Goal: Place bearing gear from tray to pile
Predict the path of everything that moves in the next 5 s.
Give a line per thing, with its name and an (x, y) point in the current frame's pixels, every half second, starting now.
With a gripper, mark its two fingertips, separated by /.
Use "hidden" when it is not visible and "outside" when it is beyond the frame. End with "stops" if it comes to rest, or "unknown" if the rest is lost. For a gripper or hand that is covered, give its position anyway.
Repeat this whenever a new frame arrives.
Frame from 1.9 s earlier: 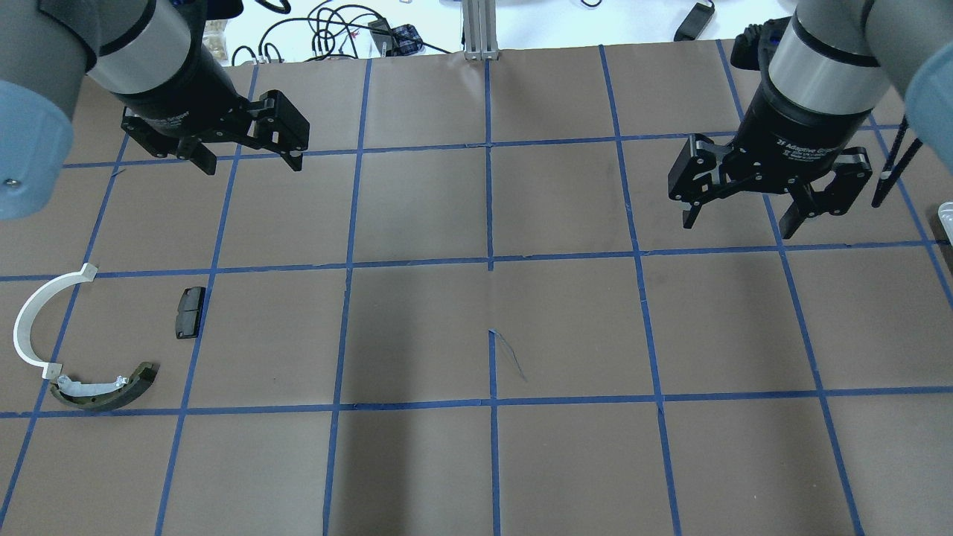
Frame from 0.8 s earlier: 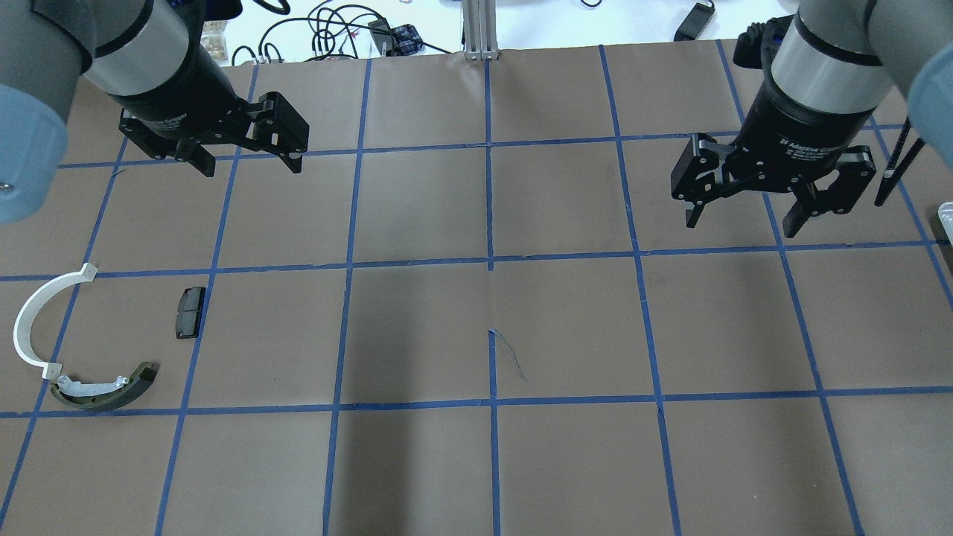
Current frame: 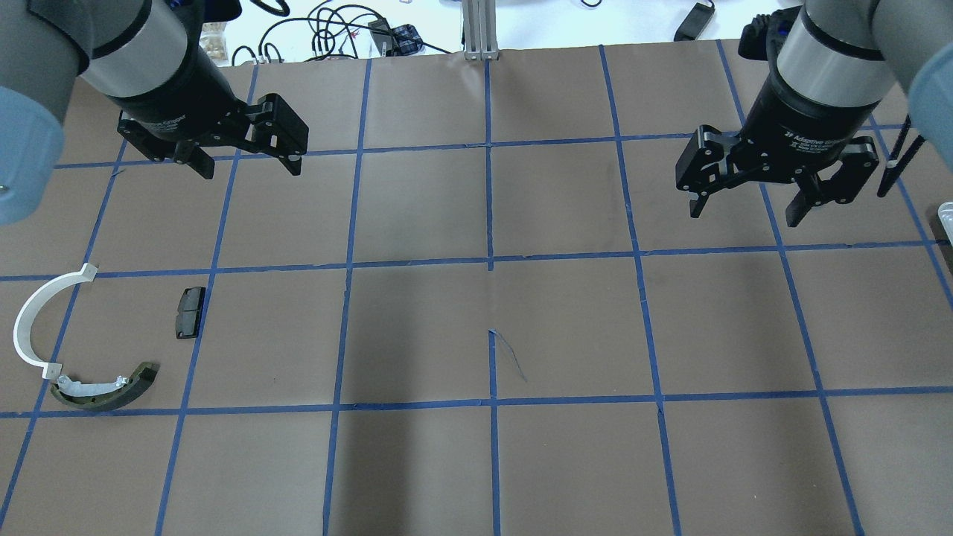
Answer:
robot's right gripper: (698, 211)/(787, 220) (771, 196)/(858, 193) (883, 204)/outside outside outside outside outside outside outside outside outside

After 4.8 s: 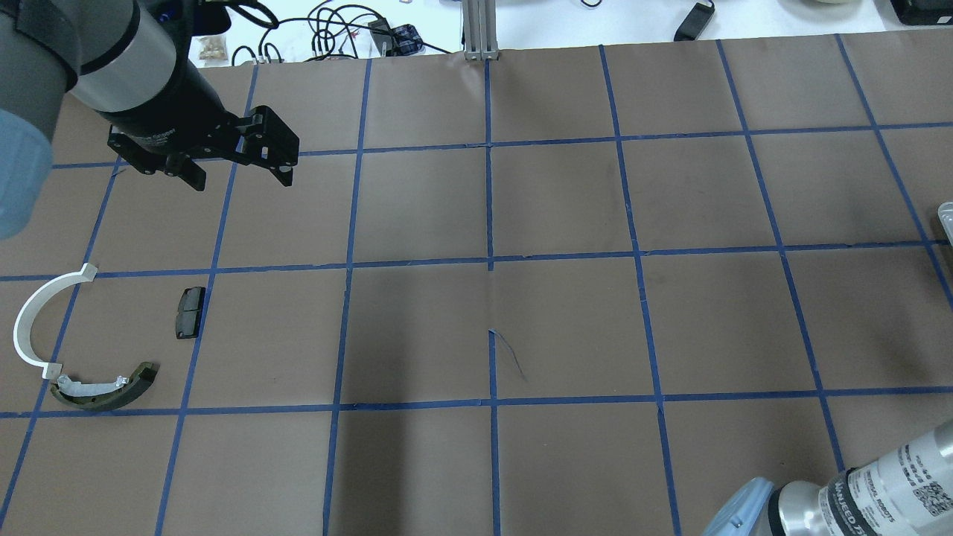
small black bearing gear: hidden hidden hidden hidden hidden hidden hidden (602, 199) (519, 229) (473, 274) (472, 289)
robot's left gripper: (208, 183)/(287, 178) (207, 183)/(287, 178) (208, 182)/(287, 178) (208, 182)/(287, 178) (208, 182)/(287, 178) (208, 182)/(287, 178) (208, 183)/(287, 178) (208, 183)/(287, 179) (210, 185)/(288, 181) (224, 214)/(297, 208) (264, 255)/(325, 250)
robot's right gripper: outside outside outside outside outside (908, 195)/(916, 186) (727, 175)/(740, 170) (567, 204)/(582, 202) (481, 251)/(495, 250) (469, 284)/(483, 284) (466, 272)/(509, 271)

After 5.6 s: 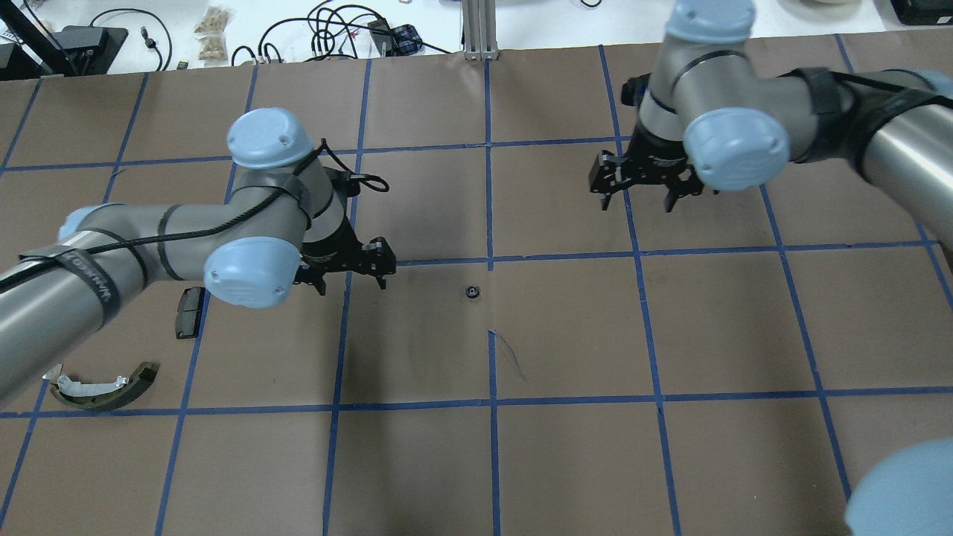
small black bearing gear: (472, 290) (472, 290) (472, 290) (472, 290) (472, 290) (413, 254) (347, 214) (218, 213) (149, 251) (139, 281) (152, 296)
robot's left gripper: (323, 289)/(378, 283) (419, 293)/(471, 287) (447, 292)/(498, 287) (446, 291)/(497, 286) (451, 292)/(485, 289) (442, 271)/(459, 269) (339, 217)/(357, 215) (190, 219)/(209, 218) (123, 260)/(141, 260) (132, 286)/(149, 286) (107, 278)/(156, 280)
robot's right gripper: (604, 205)/(662, 208) (773, 192)/(837, 196) (932, 224)/outside outside outside outside outside outside outside outside outside

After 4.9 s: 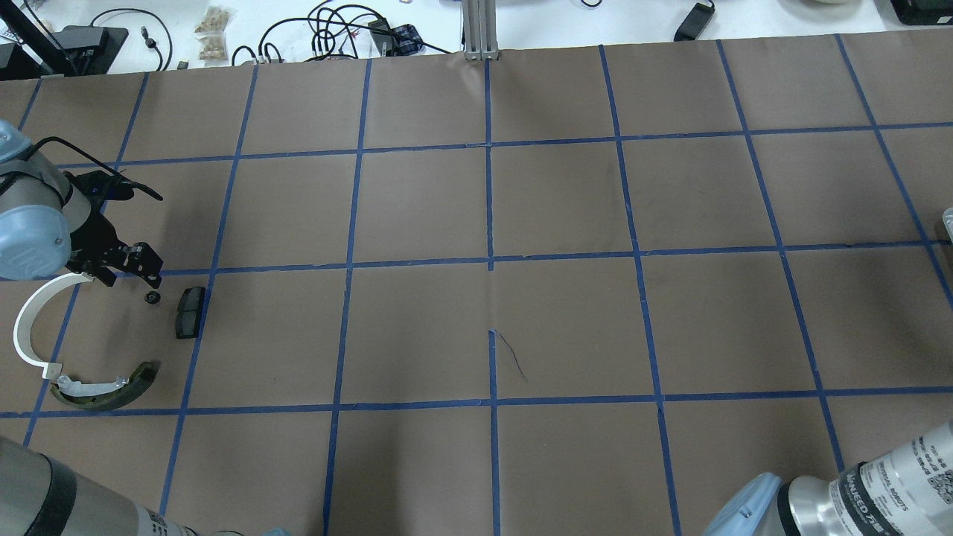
small black bearing gear: hidden hidden hidden hidden (697, 193) (569, 232) (497, 274) (472, 295) (465, 299) stops
robot's left gripper: (116, 282)/(155, 283) (89, 262)/(142, 264) (111, 231)/(177, 227) (198, 202)/(274, 193) (226, 180)/(304, 177) (228, 180)/(306, 178) (226, 183)/(304, 181) (229, 187)/(306, 184) (240, 197)/(314, 194) (331, 242)/(392, 237) (411, 288)/(465, 282)
robot's right gripper: outside outside outside (878, 183)/(887, 183) (691, 193)/(700, 194) (553, 228)/(562, 231) (490, 277)/(498, 280) (470, 295)/(480, 297) (465, 262)/(506, 274) (557, 212)/(620, 226) (667, 196)/(739, 206)

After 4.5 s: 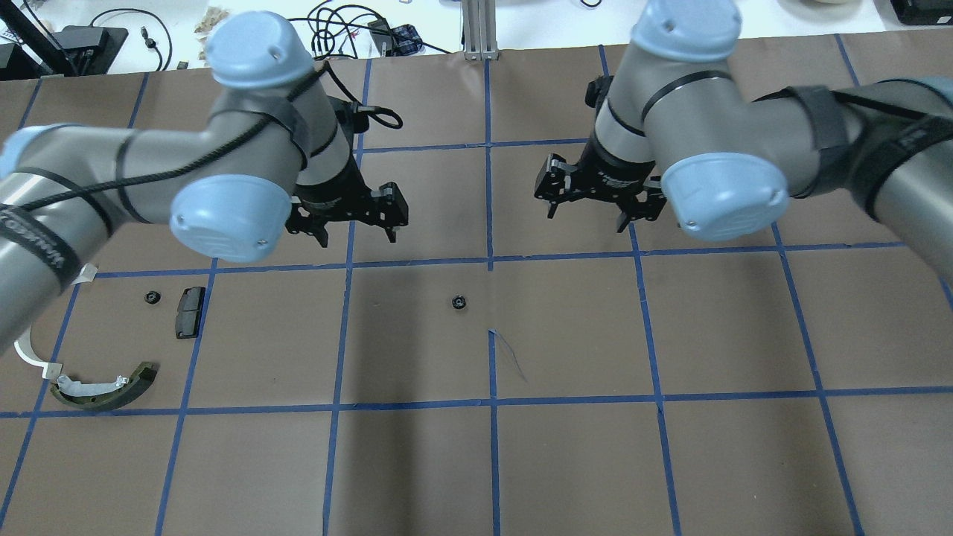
small black bearing gear: (459, 302) (459, 302) (459, 302) (458, 301) (456, 299) (446, 294) (366, 277) (286, 259) (206, 255) (129, 270) (126, 293)
robot's left gripper: (328, 240)/(390, 236) (410, 288)/(464, 281) (435, 299)/(486, 294) (437, 296)/(484, 293) (448, 298)/(463, 298) (446, 288)/(461, 287) (384, 251)/(399, 251) (257, 243)/(271, 243) (173, 260)/(187, 261) (131, 266)/(144, 268) (116, 280)/(132, 281)
robot's right gripper: (554, 213)/(617, 227) (664, 196)/(736, 206) (708, 193)/(789, 198) (698, 184)/(780, 191) (679, 188)/(759, 194) (684, 197)/(767, 198) stops

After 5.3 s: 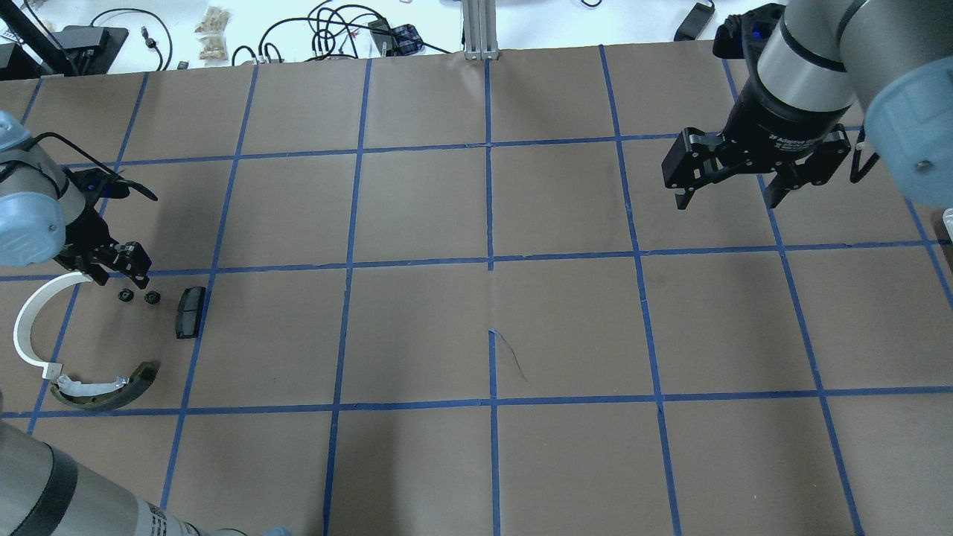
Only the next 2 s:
robot's left gripper: (108, 281)/(141, 284) (81, 250)/(140, 251) (113, 212)/(187, 203) (207, 157)/(284, 157) (215, 161)/(293, 164)

